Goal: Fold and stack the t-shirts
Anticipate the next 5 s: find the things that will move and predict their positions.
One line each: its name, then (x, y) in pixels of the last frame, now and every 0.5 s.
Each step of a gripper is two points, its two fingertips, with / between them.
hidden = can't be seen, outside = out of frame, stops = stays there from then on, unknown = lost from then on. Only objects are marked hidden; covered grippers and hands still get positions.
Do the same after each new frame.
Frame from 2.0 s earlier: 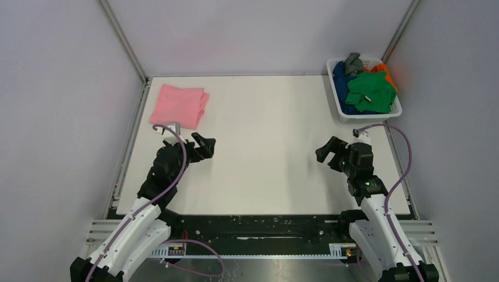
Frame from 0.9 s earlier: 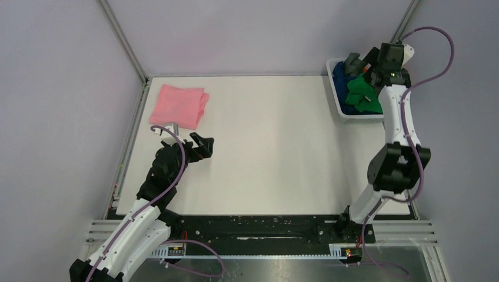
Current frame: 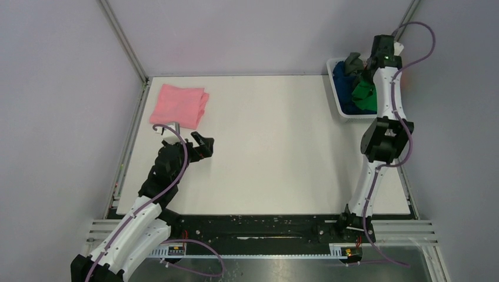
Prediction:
green t-shirt: (373, 91) (329, 64) (255, 144) (258, 163) (260, 167) stops
robot's left gripper: (192, 143)/(212, 138) (191, 147)/(210, 139) (182, 165)/(199, 154) (197, 181)/(215, 170) (212, 194)/(227, 187) (220, 188)/(229, 184) (221, 179)/(228, 176) (223, 177)/(224, 177) (225, 167)/(225, 167) (218, 161)/(218, 161) (202, 141)/(203, 141)
robot's right gripper: (369, 81)/(370, 81) (321, 37)/(322, 37) (292, 115)/(296, 115) (307, 157)/(328, 162) (295, 181)/(315, 184) (297, 181)/(317, 184) (299, 181)/(320, 184) (301, 181)/(322, 184) (306, 178)/(328, 182) (305, 169)/(322, 172) (321, 148)/(321, 148)

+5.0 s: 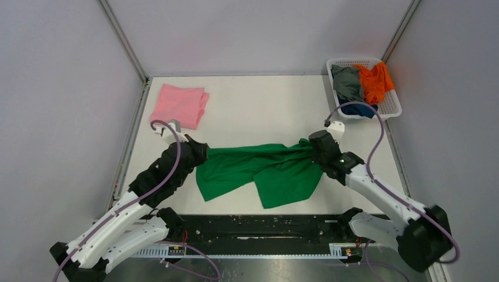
green t-shirt: (261, 171) (258, 167) (256, 164) (250, 156) (254, 158) (255, 158) (261, 146) (260, 142) stops
robot's left gripper: (205, 145)/(206, 145) (168, 115)/(168, 115) (155, 103)/(155, 103) (194, 98)/(207, 91) (201, 114)/(222, 106) (217, 170)/(236, 162) (213, 152)/(230, 141) (207, 143)/(225, 132) (190, 160)/(208, 147) (192, 184)/(208, 175) (200, 181)/(211, 176)
robot's right gripper: (319, 153)/(319, 153) (347, 130)/(347, 130) (340, 140)/(340, 140) (302, 133)/(316, 135) (301, 134)/(321, 140) (292, 167)/(310, 176) (307, 152)/(324, 163) (322, 148)/(341, 158) (335, 146)/(354, 159) (333, 153)/(351, 166) (332, 154)/(351, 167)

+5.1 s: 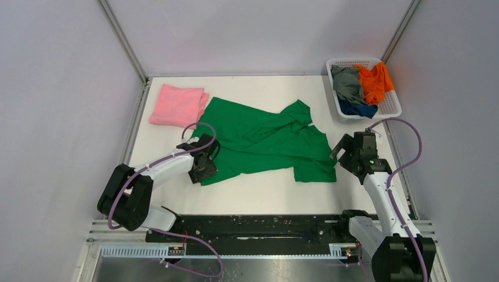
green t-shirt: (260, 142) (261, 141) (260, 146) (259, 149) (259, 149) (257, 148) (258, 135) (259, 139) (261, 168) (261, 164) (258, 169)
robot's left gripper: (200, 181)/(211, 176) (213, 176)/(214, 175) (194, 174)/(195, 174) (191, 177)/(191, 176) (192, 176)/(192, 176) (193, 175)/(193, 174) (186, 120)/(187, 120) (134, 93)/(134, 93) (131, 100)/(131, 101) (191, 99)/(191, 99) (205, 113)/(205, 112)
robot's right gripper: (332, 155)/(351, 167) (333, 155)/(352, 168) (325, 161)/(345, 172) (304, 191)/(325, 195) (304, 196)/(319, 199) (309, 194)/(309, 194) (329, 133)/(329, 133) (404, 101)/(404, 101) (411, 105)/(411, 105) (338, 92)/(338, 92) (311, 110)/(311, 110)

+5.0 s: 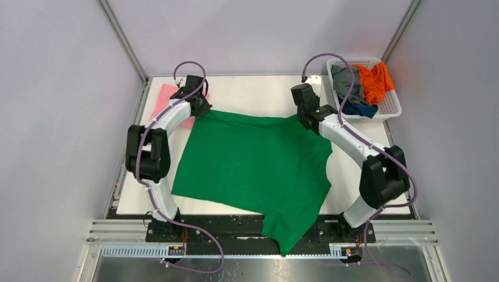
green t-shirt: (257, 169) (257, 165) (257, 166) (258, 165) (258, 162) (257, 162) (257, 162) (257, 162) (257, 162) (260, 158) (267, 144)
robot's left gripper: (205, 111)/(206, 111) (201, 89)/(213, 77) (213, 106)/(228, 94) (216, 109)/(230, 97) (214, 92)/(224, 76) (207, 112)/(221, 98) (208, 131)/(224, 120) (206, 134)/(222, 123) (207, 143)/(224, 133) (213, 147)/(230, 136) (217, 136)/(233, 125)
robot's right gripper: (309, 110)/(309, 110) (295, 82)/(315, 87) (280, 120)/(300, 123) (270, 114)/(287, 121) (269, 110)/(284, 120) (278, 99)/(293, 109) (285, 118)/(302, 126) (278, 86)/(294, 94) (282, 140)/(302, 145) (287, 153)/(307, 157) (290, 122)/(309, 127)

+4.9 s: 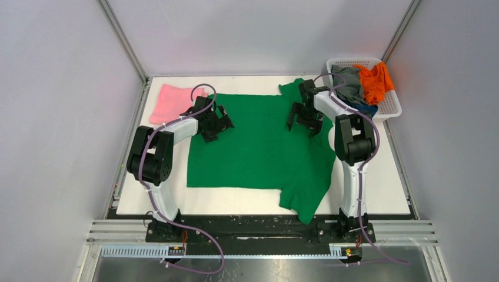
green t-shirt: (267, 145) (267, 143) (267, 143) (267, 143) (267, 143) (267, 143) (267, 143) (268, 149) (266, 144) (266, 135) (266, 131)
robot's left gripper: (217, 137)/(233, 127) (202, 139)/(220, 128) (185, 188)/(201, 177) (191, 184)/(196, 180) (195, 177)/(195, 177) (192, 177)/(193, 177) (192, 177)/(192, 177) (190, 185)/(190, 184) (195, 169)/(195, 169) (193, 152)/(193, 151) (194, 142)/(194, 141)
robot's right gripper: (291, 130)/(310, 136) (304, 134)/(325, 141) (317, 152)/(336, 162) (318, 153)/(338, 163) (314, 156)/(333, 165) (292, 202)/(308, 199) (303, 207)/(303, 207) (310, 217)/(310, 217) (307, 182)/(307, 182) (306, 159)/(306, 159) (304, 136)/(305, 136)

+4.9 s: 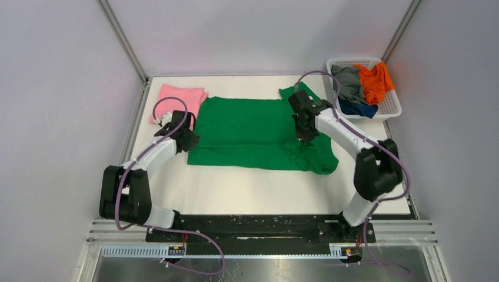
green t-shirt: (266, 131) (266, 130) (266, 130) (268, 128) (269, 128) (269, 128) (269, 131) (270, 136) (273, 152) (274, 168) (273, 169)
robot's left gripper: (194, 143)/(194, 143) (188, 140)/(203, 125) (196, 150)/(211, 135) (196, 152)/(212, 138) (205, 150)/(221, 137) (212, 150)/(228, 137) (210, 150)/(225, 138) (210, 154)/(225, 141) (213, 177)/(230, 166) (207, 194)/(225, 182) (196, 150)/(216, 138)
robot's right gripper: (305, 140)/(305, 140) (300, 119)/(320, 114) (283, 146)/(303, 146) (293, 117)/(312, 122) (293, 127)/(313, 130) (295, 123)/(314, 127) (295, 126)/(314, 129) (285, 152)/(304, 154) (291, 177)/(311, 180) (298, 188)/(318, 192) (304, 154)/(326, 159)

